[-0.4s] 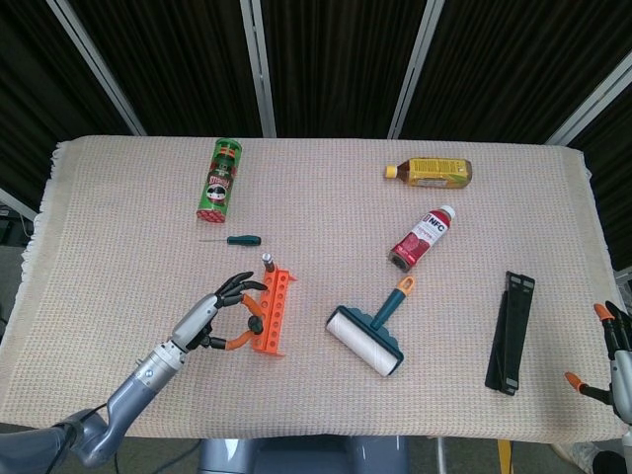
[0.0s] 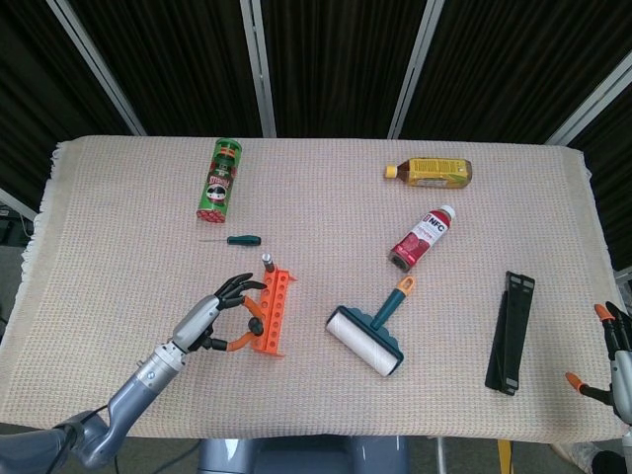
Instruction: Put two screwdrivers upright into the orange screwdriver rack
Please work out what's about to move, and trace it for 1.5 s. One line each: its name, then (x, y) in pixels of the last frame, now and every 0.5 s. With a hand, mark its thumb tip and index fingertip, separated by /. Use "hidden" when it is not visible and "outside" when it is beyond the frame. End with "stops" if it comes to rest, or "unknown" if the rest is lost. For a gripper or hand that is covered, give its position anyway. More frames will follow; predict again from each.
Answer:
left robot hand: (253, 334)/(262, 316) (248, 332)/(267, 302) (228, 328)/(243, 289) (123, 318)/(127, 284)
right robot hand: (568, 374)/(596, 306) (568, 375)/(596, 306) (570, 372)/(598, 303) (561, 366)/(582, 295)

